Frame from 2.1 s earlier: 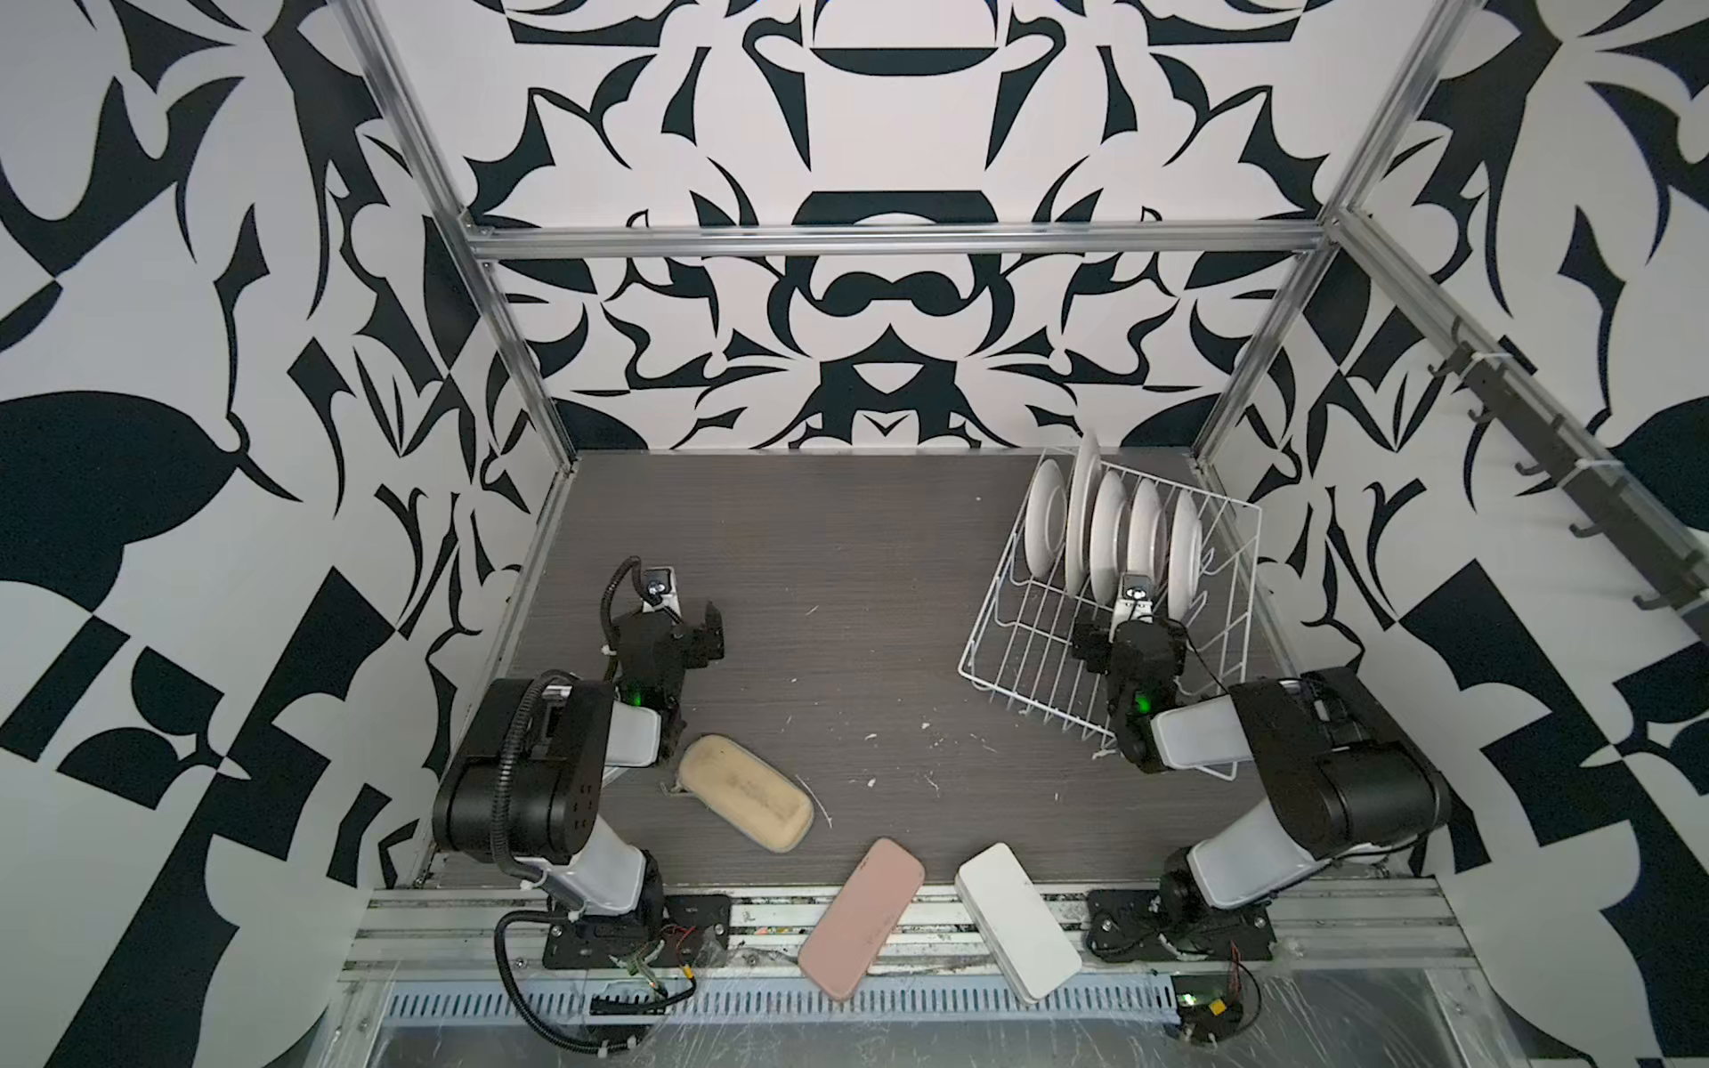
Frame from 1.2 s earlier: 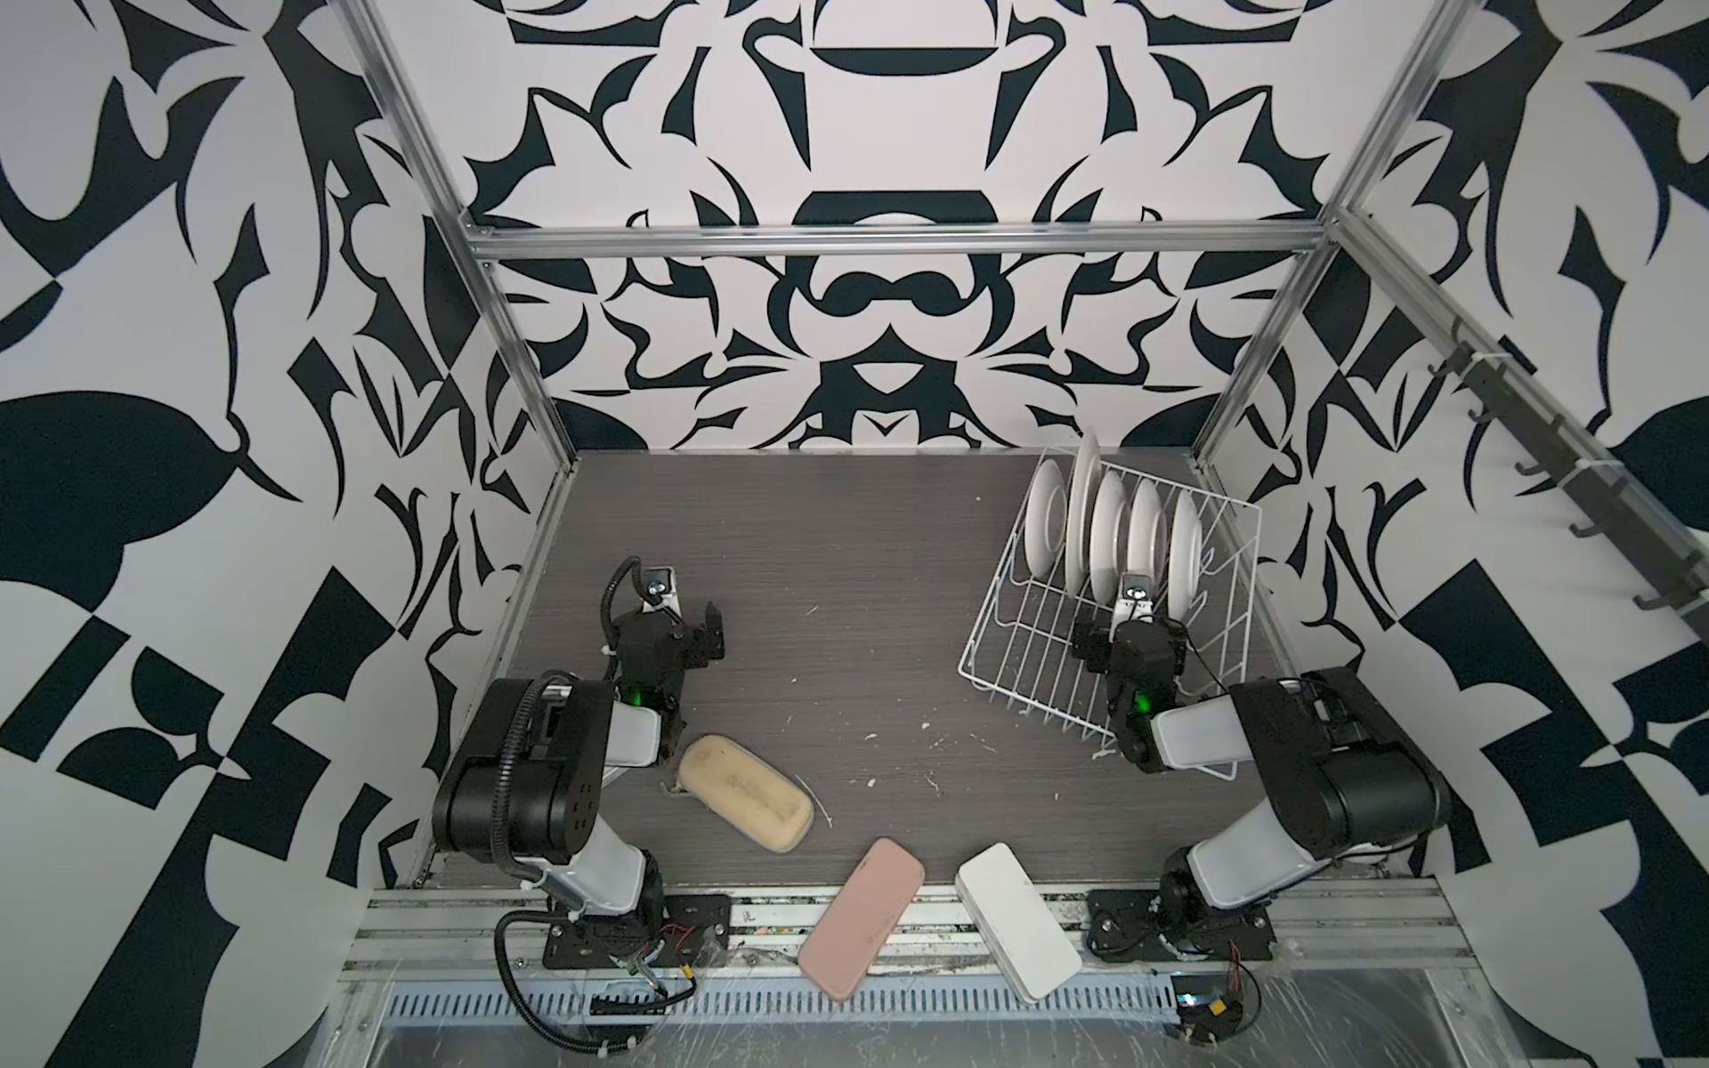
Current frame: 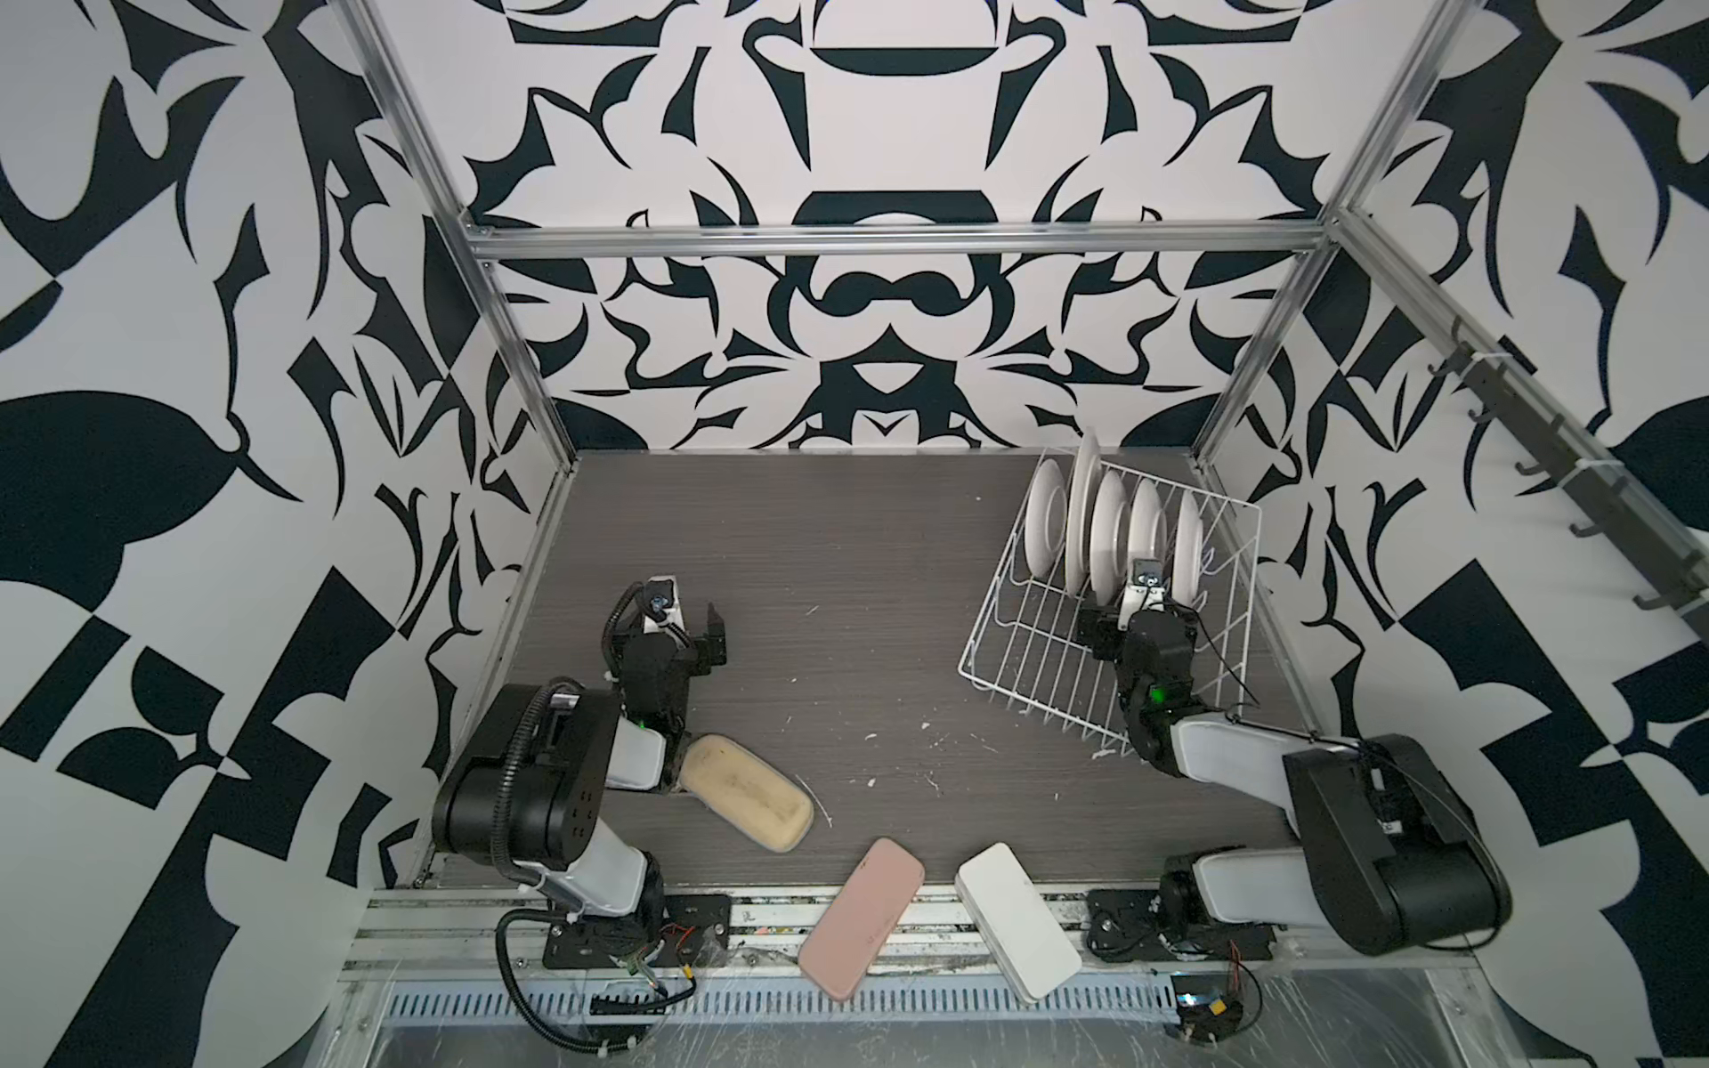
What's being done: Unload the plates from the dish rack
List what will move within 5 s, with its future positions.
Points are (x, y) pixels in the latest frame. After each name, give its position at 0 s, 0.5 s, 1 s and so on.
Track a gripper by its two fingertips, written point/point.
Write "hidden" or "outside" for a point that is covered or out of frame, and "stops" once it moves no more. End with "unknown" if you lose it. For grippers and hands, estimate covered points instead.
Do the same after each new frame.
robot's left gripper: (640, 612)/(708, 607) (613, 569)/(687, 559) (640, 590)/(711, 577) (655, 610)/(723, 596) (670, 610)/(736, 594) (672, 615)/(737, 597) stops
robot's right gripper: (1096, 596)/(1168, 602) (1103, 574)/(1175, 580) (1099, 553)/(1170, 561) (1035, 523)/(1102, 529) (1021, 499)/(1069, 503) (1049, 490)/(1093, 496) (1067, 491)/(1099, 496) (1069, 497)/(1093, 501) stops

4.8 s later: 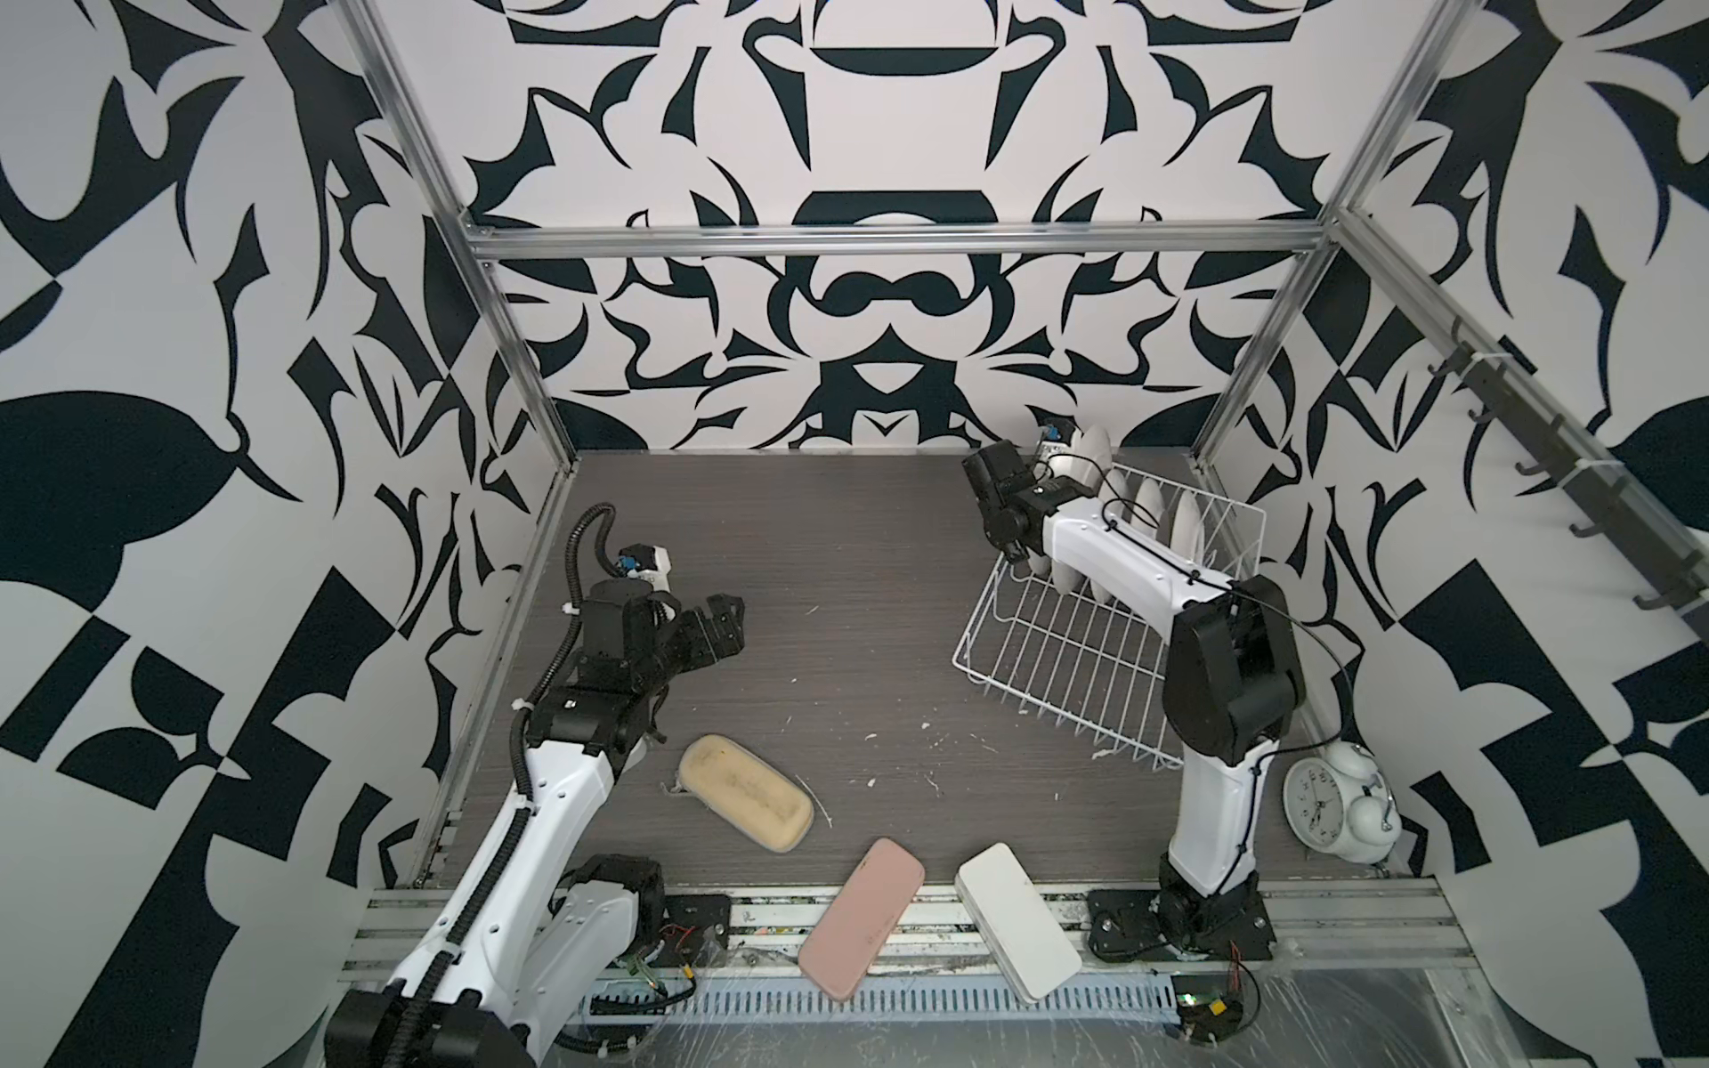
large multicoloured speckled plate: (1081, 510) (1084, 502) (1080, 495) (1074, 485) (1062, 470) (1054, 451) (1061, 427) (1011, 470) (950, 522) (898, 558) (862, 564)
robot's left gripper: (677, 622)/(741, 604) (677, 622)/(741, 604) (675, 622)/(740, 603) (675, 622)/(740, 603) (673, 625)/(738, 606) (672, 628)/(737, 610) (670, 630)/(735, 610) (680, 630)/(741, 607) (710, 624)/(760, 598) (741, 628)/(774, 594) (750, 609)/(775, 572)
robot's right gripper: (1081, 498)/(1086, 498) (1086, 491)/(1092, 491) (1085, 486)/(1090, 486) (1077, 478)/(1082, 478) (1067, 467)/(1072, 467) (1048, 455)/(1054, 454) (1072, 425)/(1078, 425) (1039, 474)/(1045, 474) (985, 538)/(990, 539) (941, 560)/(944, 561) (914, 566)/(915, 568)

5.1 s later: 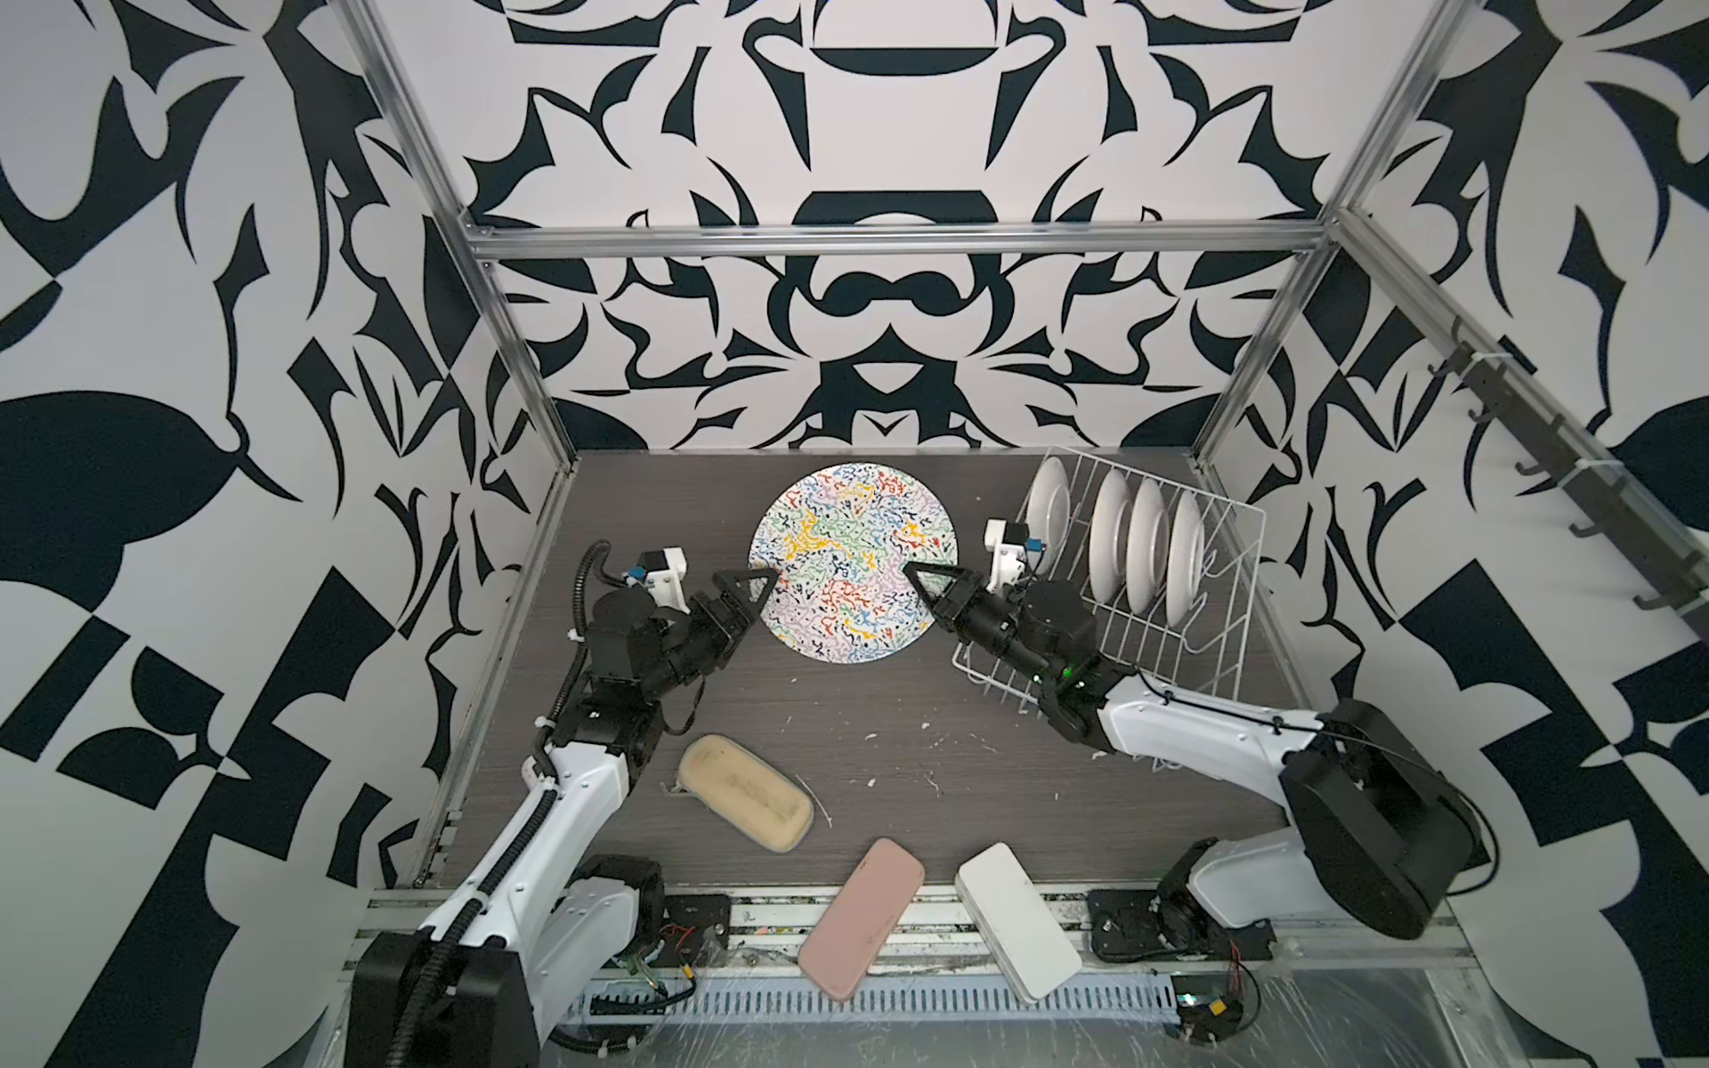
large multicoloured speckled plate: (854, 563) (823, 563) (823, 561) (825, 555) (795, 543) (749, 512) (694, 514) (669, 534) (650, 549) stops
robot's left gripper: (752, 611)/(775, 574) (758, 600)/(772, 576) (760, 592)/(766, 581) (761, 584)/(763, 582) (749, 579)/(750, 577) (706, 549)/(706, 546) (655, 552)/(656, 549) (639, 566)/(639, 563) (621, 584)/(621, 580) stops
robot's right gripper: (908, 566)/(909, 568) (878, 567)/(878, 570) (879, 563)/(880, 565) (880, 554)/(881, 567) (897, 527)/(900, 561) (949, 485)/(954, 526) (946, 507)/(969, 545) (918, 534)/(955, 565) (910, 546)/(950, 575) stops

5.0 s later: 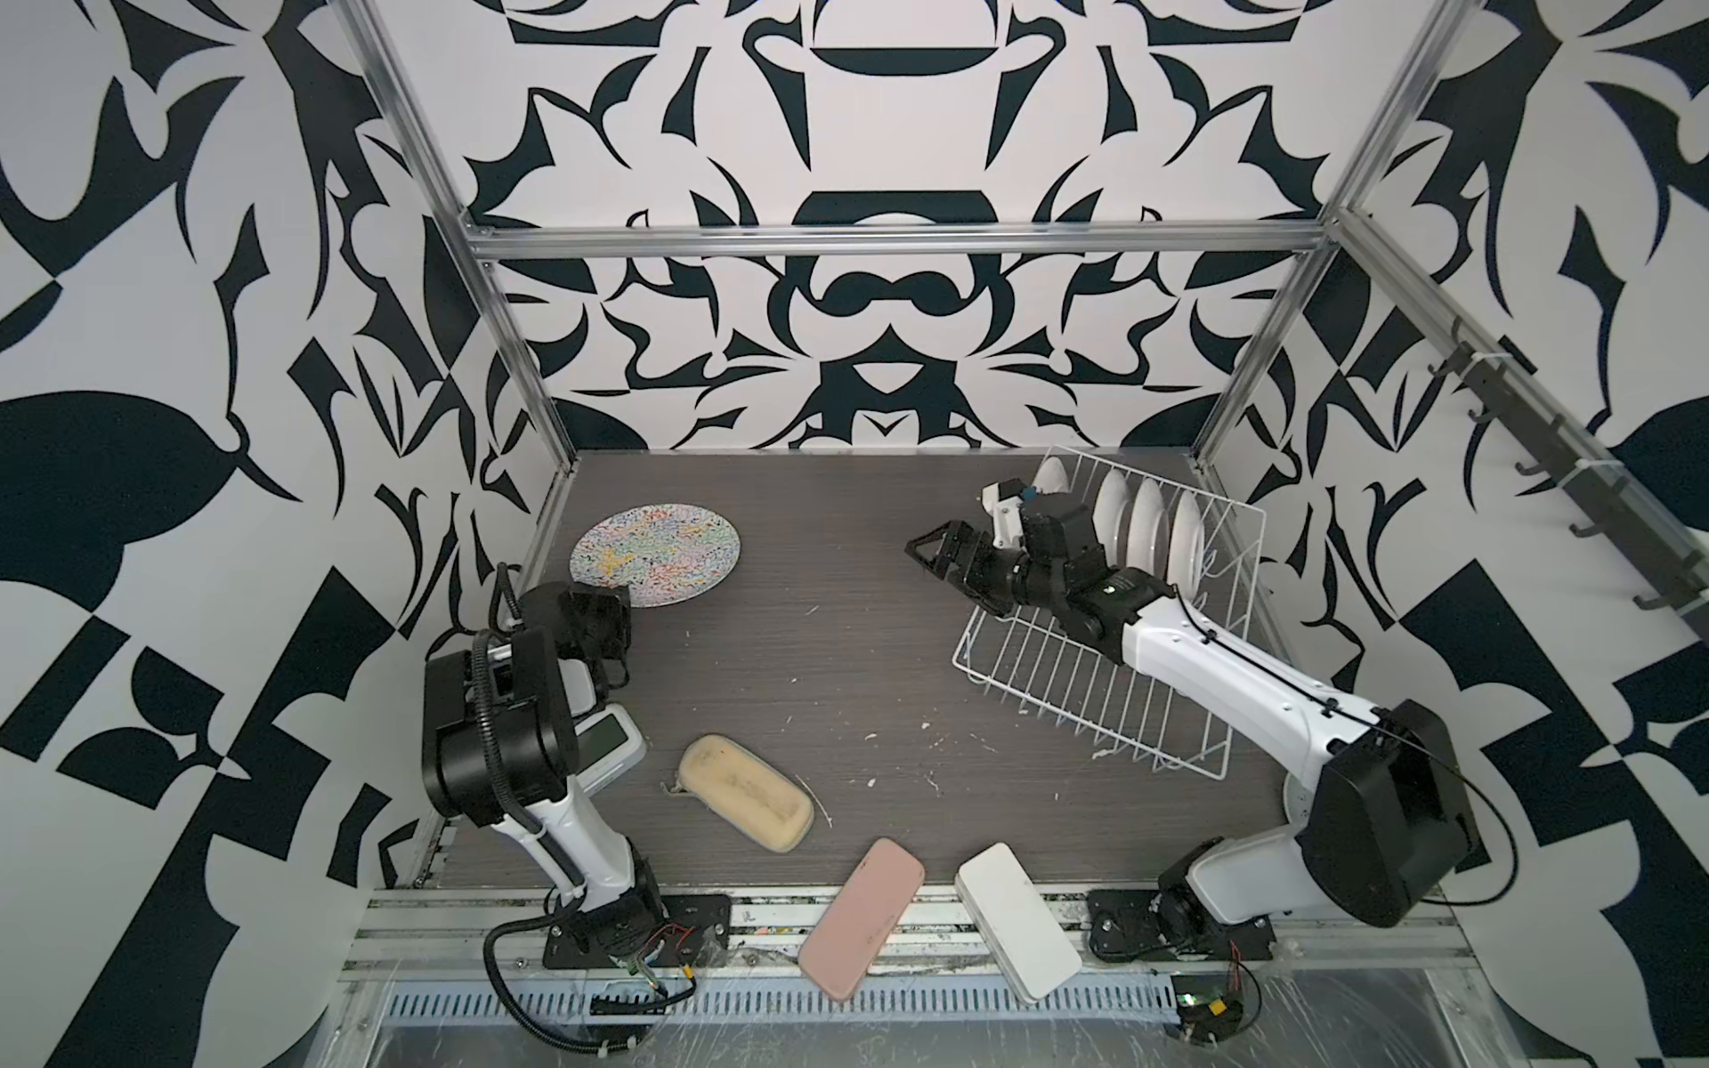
robot's left gripper: (624, 593)/(623, 587) (627, 613)/(624, 573) (624, 623)/(622, 569) (605, 643)/(612, 581) (655, 594)/(691, 546) (684, 615)/(729, 576) (706, 619)/(753, 584) stops
robot's right gripper: (908, 548)/(948, 576) (908, 550)/(948, 577) (910, 551)/(951, 578) (916, 547)/(959, 575) (970, 545)/(1028, 559) (1045, 542)/(1114, 556) (1050, 539)/(1119, 546) (1065, 532)/(1109, 533) (1064, 525)/(1096, 523) (1079, 521)/(1110, 520) (1087, 527)/(1110, 526)

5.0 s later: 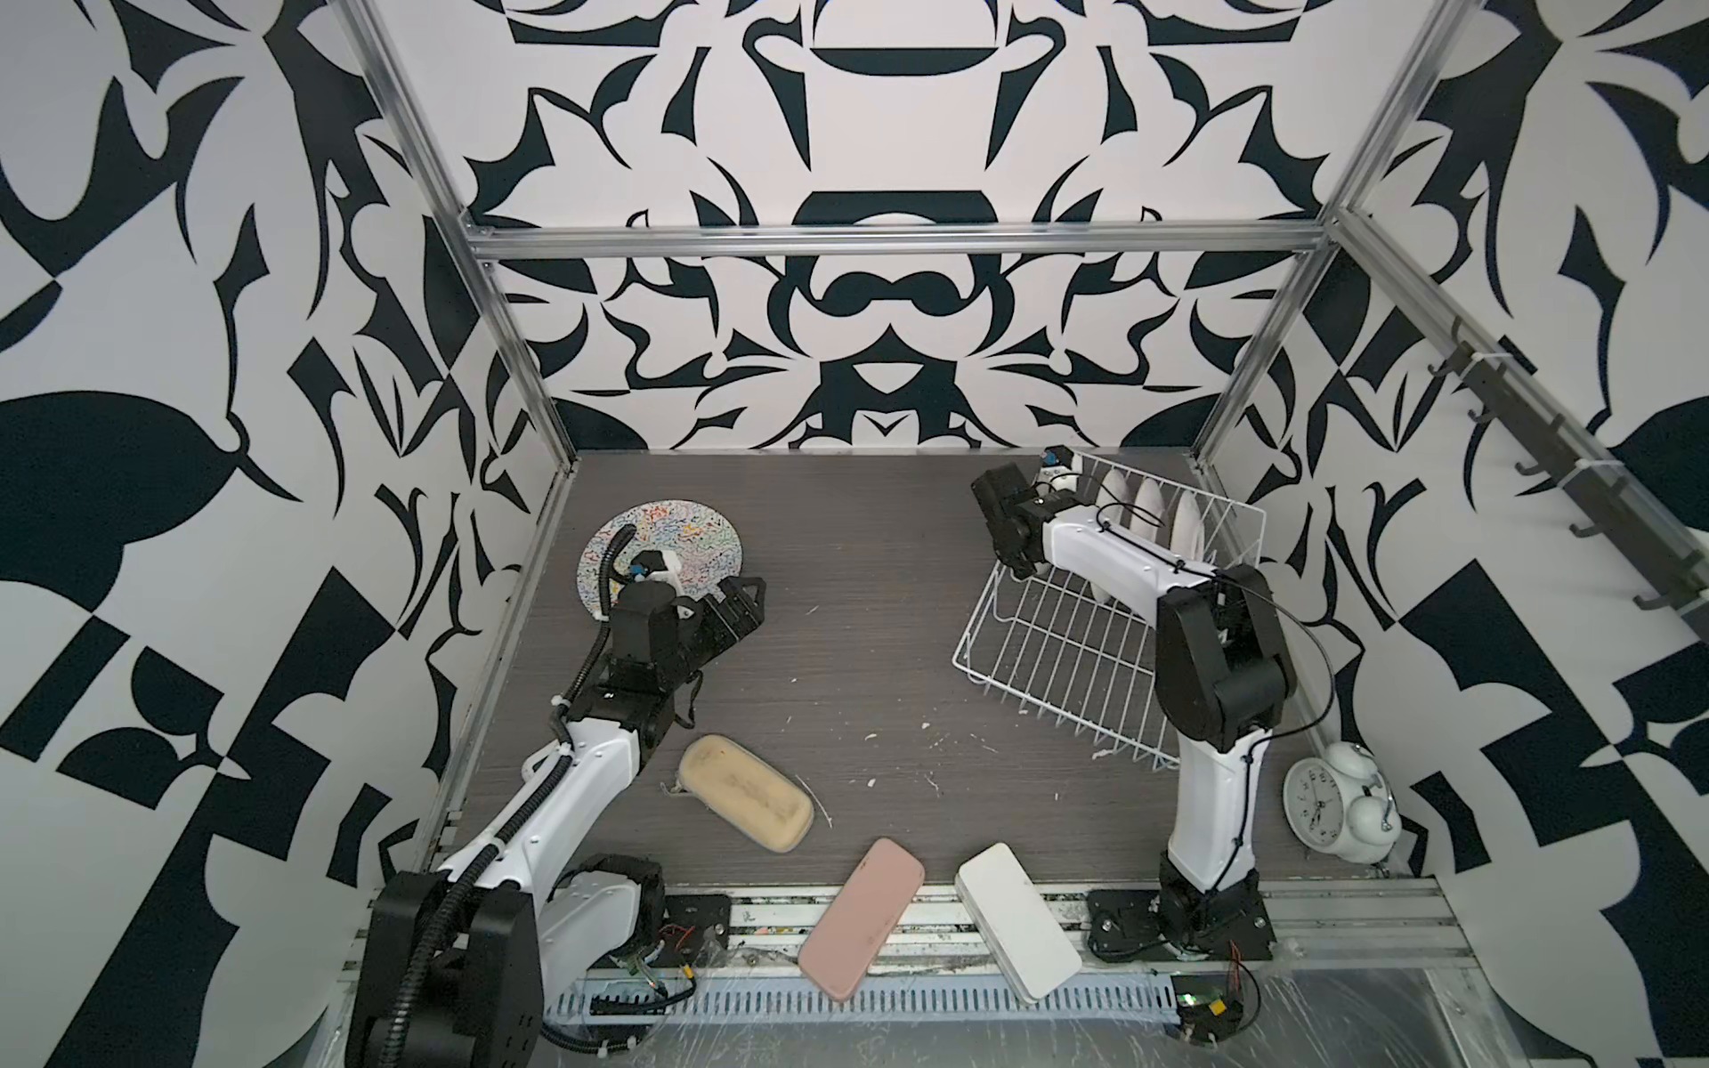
white plate with orange sunburst: (1108, 537) (1108, 537) (1108, 537) (1103, 534) (1103, 532) (1101, 528) (1101, 521) (1100, 504) (1098, 479) (1109, 452) (1101, 454)
robot's right gripper: (1086, 527)/(1110, 525) (1097, 524)/(1114, 524) (1104, 522)/(1114, 522) (1119, 519)/(1122, 519) (1115, 515)/(1118, 515) (1106, 510)/(1109, 510) (1102, 503)/(1104, 502) (1112, 483)/(1114, 483) (1093, 464)/(1097, 464) (1135, 449)/(1140, 450) (1153, 470)/(1157, 471)

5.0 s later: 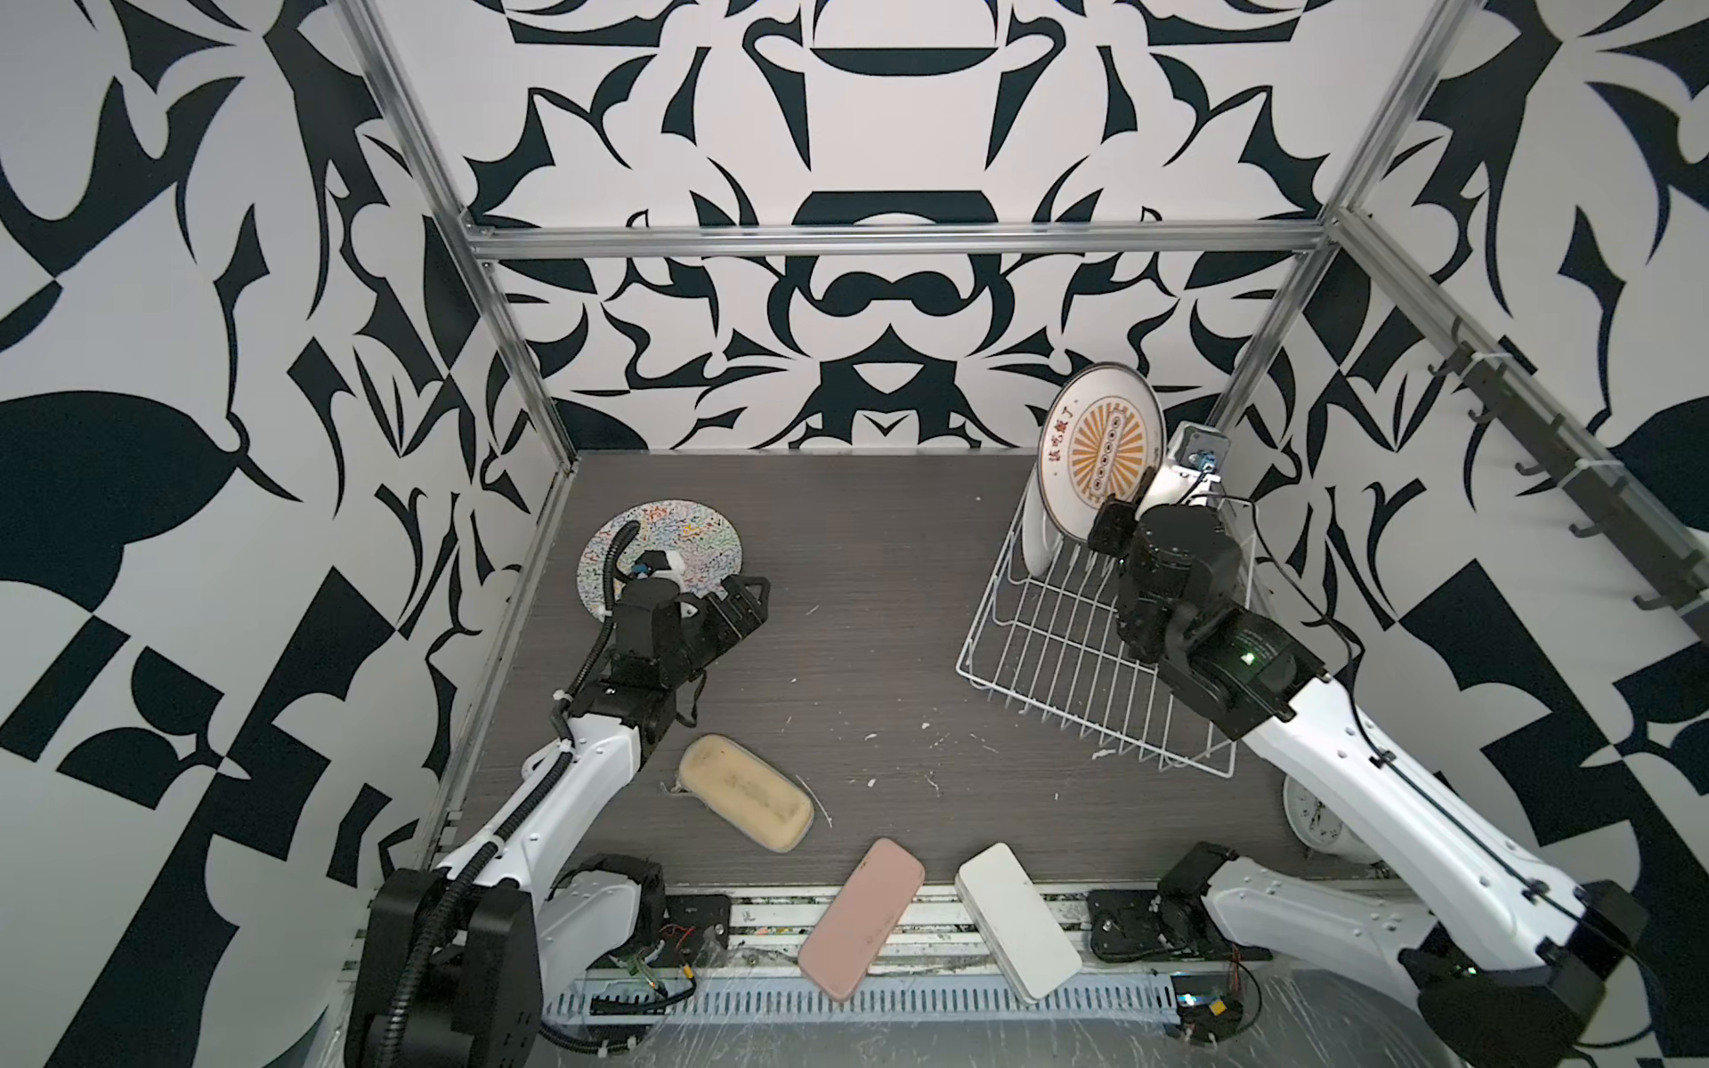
white plate with orange sunburst: (1100, 454) (996, 523) (916, 550) (899, 545) (890, 549) (882, 555) (879, 555) (881, 558) (860, 542) (841, 539) (836, 542)
robot's left gripper: (723, 618)/(767, 584) (739, 609)/(777, 573) (776, 602)/(805, 567) (804, 608)/(826, 577) (823, 596)/(837, 575) (831, 591)/(838, 581) (833, 584)/(835, 582) (833, 585)/(835, 582) (817, 575)/(819, 572) (801, 563)/(803, 559) (799, 578)/(802, 574)
robot's right gripper: (1149, 471)/(1153, 472) (1050, 532)/(1053, 533) (970, 560)/(972, 562) (948, 564)/(951, 566) (943, 568)/(945, 570) (935, 571)/(936, 573) (929, 573)/(931, 575) (927, 564)/(941, 578) (948, 533)/(980, 566) (989, 526)/(1034, 553) (987, 539)/(1047, 551)

